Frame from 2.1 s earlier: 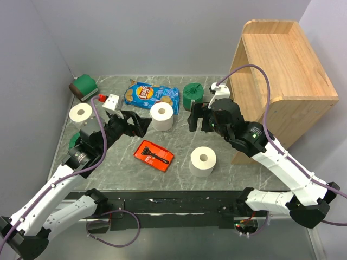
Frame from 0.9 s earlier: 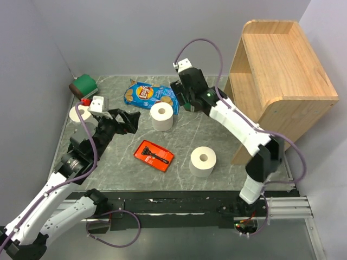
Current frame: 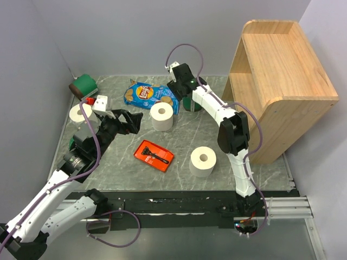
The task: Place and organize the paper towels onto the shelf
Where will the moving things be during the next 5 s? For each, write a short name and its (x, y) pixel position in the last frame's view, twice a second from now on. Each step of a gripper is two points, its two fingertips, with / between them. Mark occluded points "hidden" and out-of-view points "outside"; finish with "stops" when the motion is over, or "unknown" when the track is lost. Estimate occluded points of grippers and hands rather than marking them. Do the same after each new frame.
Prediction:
green wrapped paper roll: (193, 97) (193, 97) (193, 97) (194, 94) (204, 75) (243, 51) (279, 41) (277, 36) (274, 31) stops
robot's left gripper: (122, 110)/(142, 113) (123, 110)/(143, 113) (124, 110)/(143, 113) (125, 110)/(144, 114) (123, 110)/(142, 113) (121, 110)/(141, 112) (122, 110)/(141, 113) (122, 110)/(142, 113) (123, 110)/(143, 113) (124, 111)/(143, 113) (114, 117)/(134, 112)
robot's right gripper: (181, 96)/(193, 87) (182, 97)/(194, 89) (185, 99)/(193, 93) (186, 102)/(191, 97) (184, 81)/(190, 75) (226, 54)/(237, 47) (262, 44)/(274, 39) (255, 39)/(266, 33) (257, 33)/(275, 25) (250, 35)/(277, 27) (230, 60)/(256, 55)

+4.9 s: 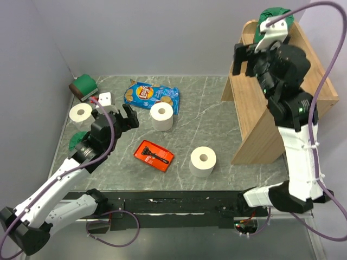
green wrapped paper roll: (83, 146) (85, 146) (87, 147) (92, 144) (105, 137) (146, 116) (180, 130) (187, 133) stops
robot's left gripper: (115, 115)/(135, 112) (75, 134)/(89, 119) (71, 154)/(78, 139) (78, 152)/(82, 143) (91, 145)/(95, 140) (133, 116)/(139, 114) (168, 126)/(174, 126) (174, 128)/(187, 127) (138, 110)/(157, 106) (117, 123)/(138, 121) (113, 123)/(134, 120)
robot's right gripper: (235, 55)/(262, 50) (202, 103)/(222, 96) (201, 113)/(220, 105) (200, 116)/(217, 108) (199, 116)/(217, 108) (201, 116)/(220, 109) (205, 117)/(224, 110) (206, 118)/(224, 110) (193, 121)/(211, 114) (177, 127)/(192, 122) (172, 128)/(186, 124)

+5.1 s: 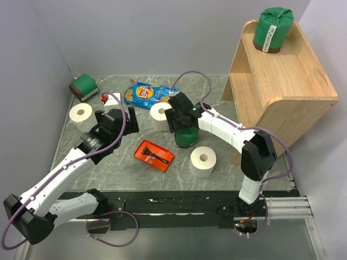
green wrapped paper roll: (187, 133) (187, 133) (188, 132) (191, 131) hidden (251, 46) (261, 39) (266, 47) (279, 55) (287, 51) (292, 48)
robot's right gripper: (173, 130)/(185, 126) (175, 133)/(185, 130) (177, 132)/(183, 130) (185, 126)/(190, 123) (201, 83)/(208, 77) (238, 45)/(247, 40) (243, 40)/(251, 36) (244, 47)/(252, 43) (264, 55)/(273, 51) (268, 54)/(287, 47) (273, 42)/(298, 33)

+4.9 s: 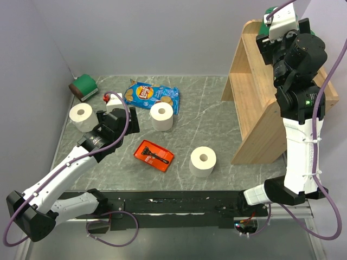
robot's left gripper: (113, 123)/(134, 121) (113, 123)/(134, 121) (95, 109)/(114, 100) (68, 90)/(83, 78) (72, 86)/(85, 77) (71, 87)/(84, 77) (76, 92)/(89, 83) (84, 95)/(98, 86) (71, 82)/(85, 73) (73, 86)/(87, 77) (75, 84)/(89, 77)
robot's right gripper: (274, 42)/(299, 33) (246, 59)/(268, 52) (188, 126)/(206, 113) (174, 142)/(190, 128) (167, 143)/(182, 129) (166, 143)/(181, 127) (166, 143)/(180, 128) (165, 144)/(179, 129) (164, 144)/(177, 129) stops

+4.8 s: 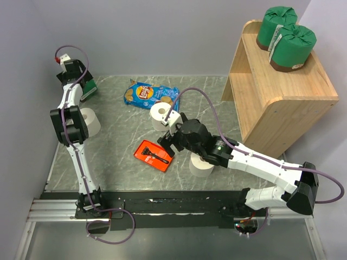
green wrapped paper roll: (84, 88) (92, 85) (96, 84) (92, 81) (93, 82) (93, 82) (94, 80) (95, 81) (98, 83) stops
robot's left gripper: (74, 86)/(87, 77) (83, 82)/(98, 77) (94, 88)/(109, 84) (85, 93)/(97, 85) (82, 89)/(93, 80) (87, 91)/(96, 83) (89, 85)/(95, 81) (91, 85)/(94, 82) (94, 87)/(97, 85) (101, 90)/(107, 85) (95, 90)/(103, 81)

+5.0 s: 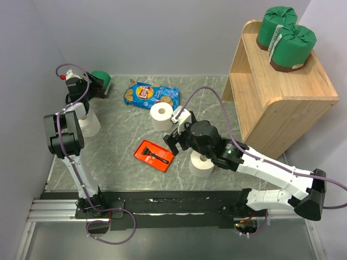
green wrapped paper roll: (99, 84) (99, 84) (100, 83) (100, 82) (106, 84) (120, 81) (137, 96) (143, 100) (146, 102) (146, 103) (146, 106)
robot's left gripper: (95, 90)/(103, 81) (96, 91)/(104, 81) (97, 88)/(102, 81) (98, 85)/(101, 81) (102, 86)/(105, 83) (111, 81)/(113, 78) (127, 98)/(128, 97) (131, 103)/(132, 103) (134, 106)/(135, 106) (134, 106)/(135, 106) (137, 106)/(137, 107)
robot's right gripper: (165, 141)/(180, 126) (163, 138)/(177, 123) (162, 139)/(176, 124) (162, 139)/(176, 123) (162, 137)/(177, 122) (167, 109)/(183, 98) (158, 97)/(169, 93) (154, 99)/(163, 100) (151, 100)/(159, 100) (152, 101)/(158, 101) (152, 105)/(159, 105)

